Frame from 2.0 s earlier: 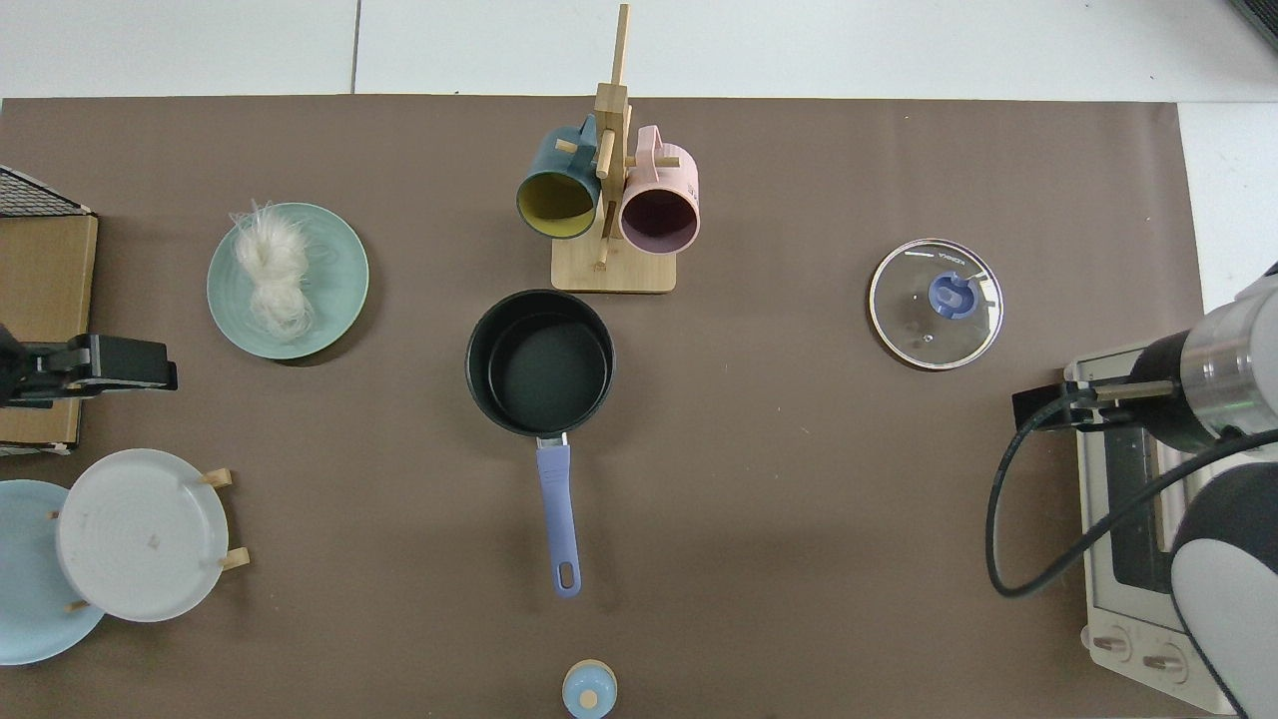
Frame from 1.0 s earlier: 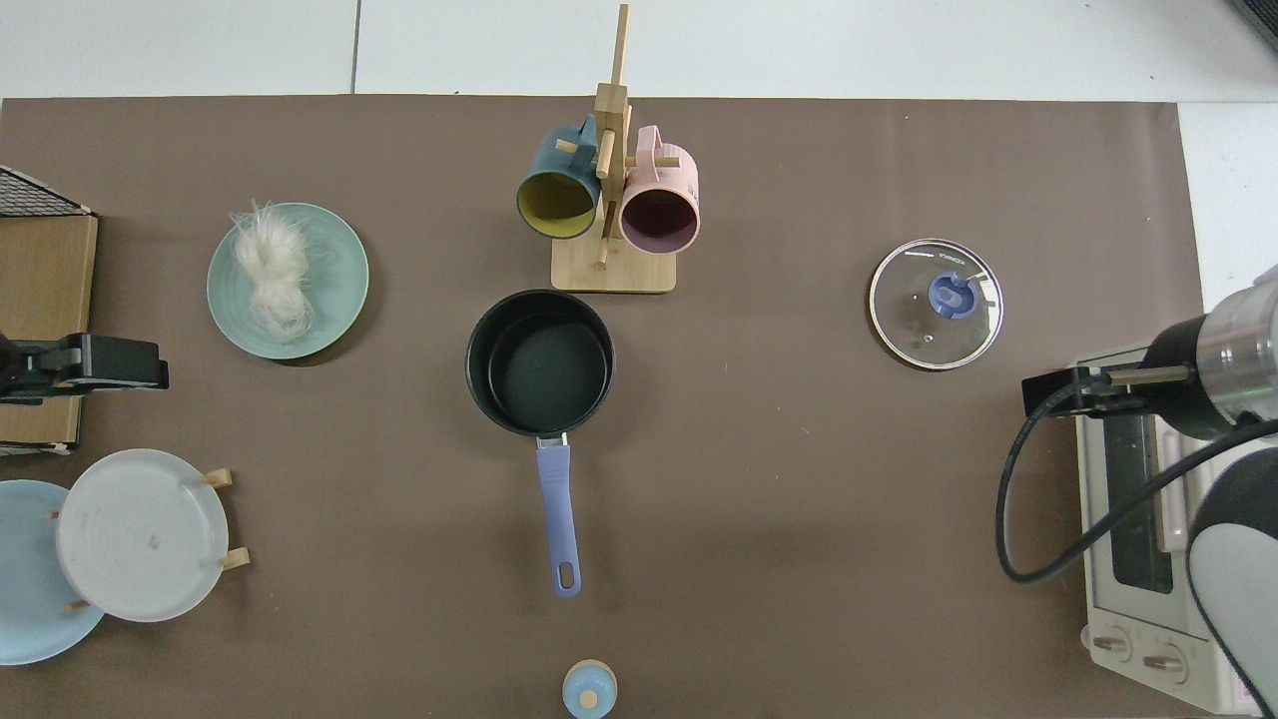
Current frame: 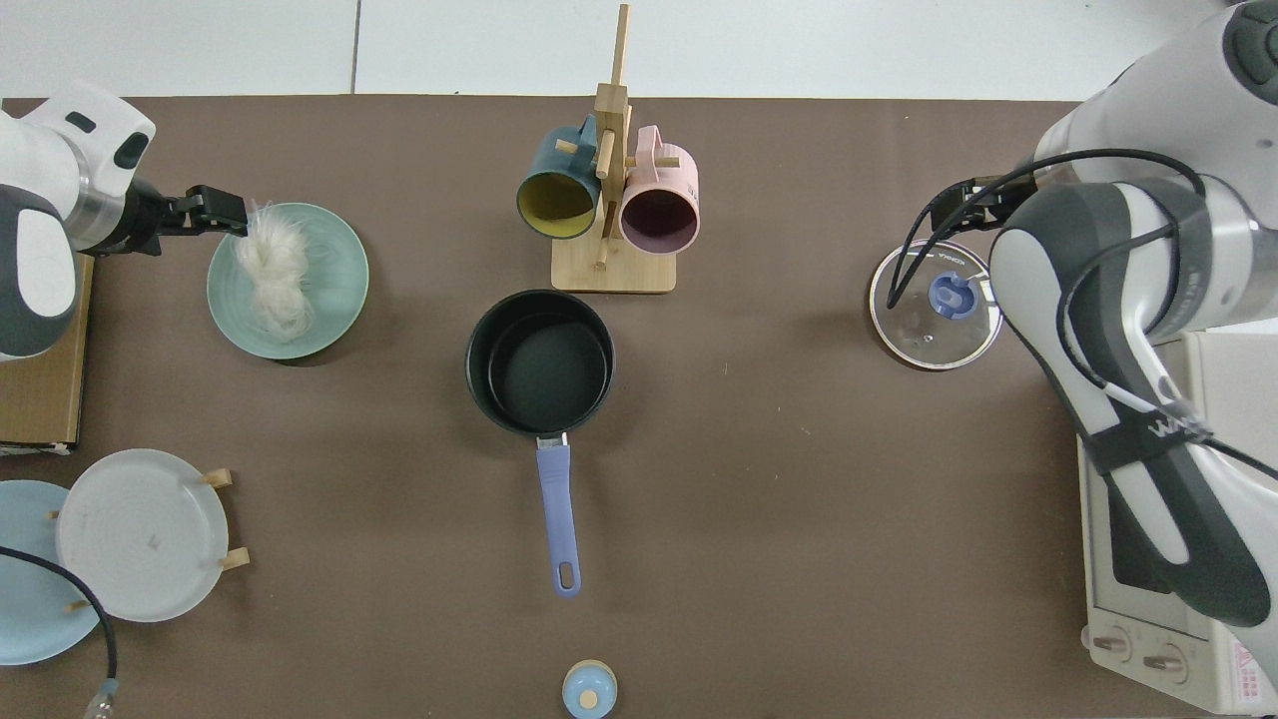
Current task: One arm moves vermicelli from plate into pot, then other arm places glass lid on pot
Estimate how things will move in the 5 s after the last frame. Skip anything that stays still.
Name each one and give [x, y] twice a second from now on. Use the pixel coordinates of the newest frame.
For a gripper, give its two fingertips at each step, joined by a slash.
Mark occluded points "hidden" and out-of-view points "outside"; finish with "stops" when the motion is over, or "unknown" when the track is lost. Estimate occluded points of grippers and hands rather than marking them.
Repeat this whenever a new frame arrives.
white vermicelli bundle: [276, 274] [276, 274] [272, 280] [261, 289] [302, 278] [451, 341] [538, 373] [543, 369] [543, 362] [543, 362] hidden
glass lid with blue knob: [934, 304] [934, 304] [934, 304] [934, 304] [936, 303] [948, 298] [976, 291] [1019, 307] [995, 328] [741, 375] hidden
robot's left gripper: [241, 228]/[160, 246] [301, 234]/[229, 246] [315, 248]/[247, 258] [288, 266]/[250, 271] [308, 243]/[270, 251] [486, 315]/[449, 322] [555, 342]/[523, 350] [558, 347]/[525, 357] [489, 311]/[405, 337] [313, 384]/[199, 400] [207, 385]/[95, 399]
robot's right gripper: [1036, 227]/[952, 229] [1003, 273]/[931, 273] [990, 290]/[921, 291] [991, 294]/[923, 295] [991, 292]/[923, 293] [968, 287]/[937, 288] [999, 276]/[963, 277] [1055, 296]/[1013, 298] [1030, 312]/[986, 317] [756, 363]/[711, 364] [590, 355]/[553, 355]

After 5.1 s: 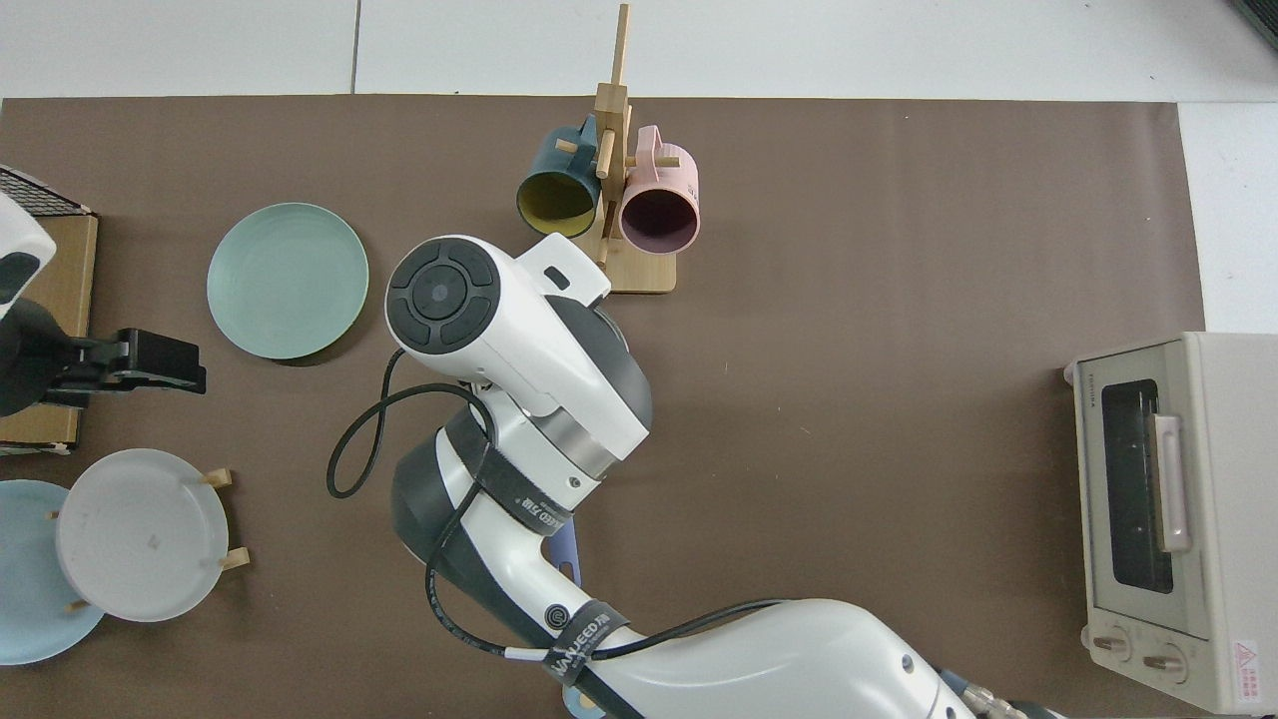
robot's left gripper: [198, 382]/[89, 396] [190, 334]/[81, 357] [167, 336]/[55, 356] [167, 352]/[56, 373] stops
robot's right gripper: [575, 355]/[539, 356] [560, 344]/[525, 345] [557, 346]/[523, 347] [559, 348]/[521, 348] [583, 339]/[504, 338] [698, 273]/[605, 264] [953, 275]/[849, 263] [1122, 338]/[1019, 335] [1142, 359]/[1044, 355] stops

